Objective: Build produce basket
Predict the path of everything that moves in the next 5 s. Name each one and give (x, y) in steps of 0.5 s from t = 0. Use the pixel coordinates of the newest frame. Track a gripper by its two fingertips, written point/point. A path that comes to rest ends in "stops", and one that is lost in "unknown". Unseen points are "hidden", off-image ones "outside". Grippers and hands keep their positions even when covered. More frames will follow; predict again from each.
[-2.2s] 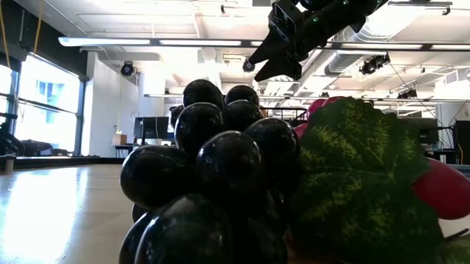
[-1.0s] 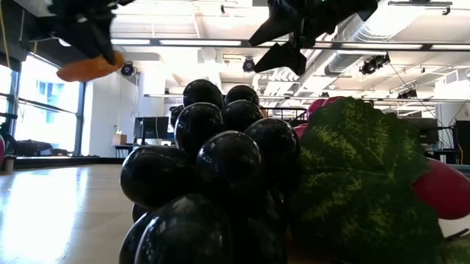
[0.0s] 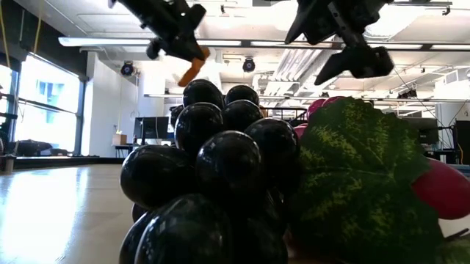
red grapes with green leaf: (371, 183) (371, 183) (371, 183) (371, 183) (371, 181) (368, 163) (363, 150) (331, 129) (291, 104) (252, 79) (246, 76)
robot's left gripper: (200, 61)/(203, 59) (213, 84)/(220, 81) (203, 79)/(212, 73) (184, 63)/(193, 51) (168, 60)/(177, 47) (167, 58)/(176, 45) (164, 61)/(173, 48) (164, 61)/(172, 48) (164, 60)/(172, 48) (165, 60)/(171, 48) (169, 58)/(173, 48)
robot's right gripper: (290, 44)/(314, 81) (305, 35)/(340, 74) (324, 43)/(369, 94) (332, 50)/(383, 110) (326, 101)/(385, 158) (292, 146)/(350, 195) (304, 172)/(334, 195) (311, 178)/(313, 179) (276, 117)/(277, 118) (246, 73)/(246, 74) (247, 66)/(247, 66)

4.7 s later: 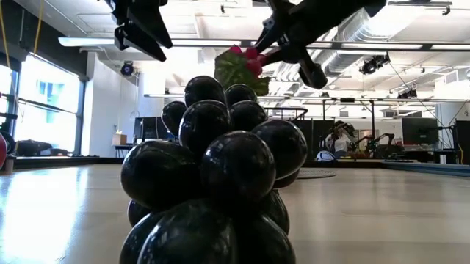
red grapes with green leaf: (242, 73) (249, 78) (259, 94) (269, 104) (279, 115) (284, 119) stops
robot's left gripper: (166, 60)/(171, 49) (169, 57)/(172, 48) (170, 57)/(174, 50) (178, 50)/(185, 43) (180, 50)/(187, 43) (179, 51)/(185, 43) (169, 58)/(174, 47) (142, 57)/(149, 39) (105, 39)/(115, 11) (79, 53)/(87, 27) (84, 51)/(95, 27)
robot's right gripper: (243, 66)/(243, 67) (252, 69)/(252, 69) (262, 85)/(262, 86) (272, 96)/(273, 97) (272, 96)/(278, 102) (271, 71)/(279, 82) (263, 38)/(271, 57) (281, 33)/(288, 54) stops

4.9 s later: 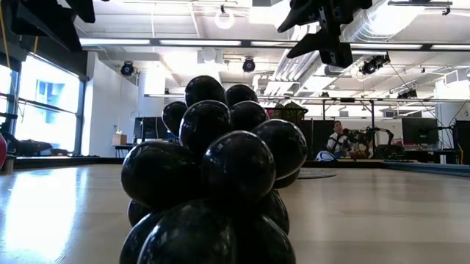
red apple: (0, 150) (0, 150) (0, 150) (0, 150) (0, 150) (0, 150) (0, 150) (18, 125) (93, 95) (181, 66) (201, 70)
robot's left gripper: (80, 51)/(91, 26) (55, 61)/(70, 41) outside/(14, 54) outside outside outside outside outside/(10, 151) (110, 104)/(124, 96) (183, 77)/(193, 69) (202, 75)/(211, 72)

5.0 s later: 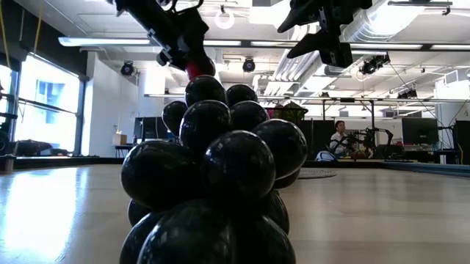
robot's left gripper: (202, 75)/(211, 72) (204, 101)/(212, 98) (198, 110)/(210, 106) (195, 99)/(207, 93) (166, 94)/(178, 81) (130, 84)/(138, 65) (75, 66)/(63, 29) outside outside outside outside
robot's right gripper: (281, 33)/(288, 55) (281, 33)/(288, 54) (281, 33)/(288, 54) (281, 33)/(288, 55) (281, 33)/(288, 55) (281, 33)/(288, 54) (281, 33)/(288, 54) (279, 35)/(288, 56) outside/(269, 19) outside outside

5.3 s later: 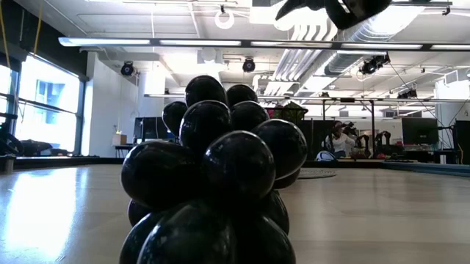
black grapes: (213, 180) (213, 180) (213, 180) (220, 181) (226, 182) (187, 151) (196, 109) (220, 70) (236, 86) (235, 109) (235, 109)
robot's left gripper: outside outside outside outside outside outside outside outside (24, 51)/outside (26, 52)/outside (5, 46)/outside
robot's right gripper: outside/(279, 10) (227, 14)/(270, 52) (230, 85)/(283, 121) (216, 148)/(273, 181) (232, 175)/(235, 177) (181, 125)/(181, 125) (198, 88)/(198, 88) (220, 59)/(220, 59) (237, 76)/(238, 77) (237, 76)/(246, 78) (234, 68)/(244, 72)

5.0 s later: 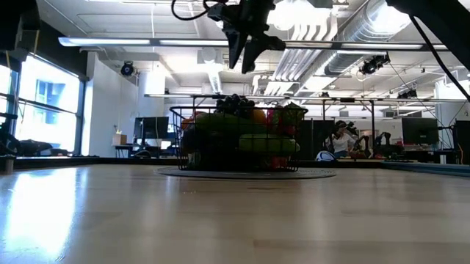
round red fruit: hidden hidden hidden hidden hidden hidden hidden hidden hidden (156, 62) (192, 65)
robot's left gripper: (5, 46)/outside outside outside outside outside outside outside outside (78, 91)/(64, 67) (164, 77)/(164, 62) (196, 81)/(204, 73)
robot's right gripper: (234, 68)/(244, 72) (225, 50)/(237, 57) (223, 37)/(235, 46) (222, 37)/(234, 46) (222, 38)/(234, 47) (220, 37)/(232, 46) (214, 33)/(227, 44) (214, 21)/(227, 33) (223, 9)/(235, 19) (239, 8)/(251, 16) (244, 14)/(255, 21)

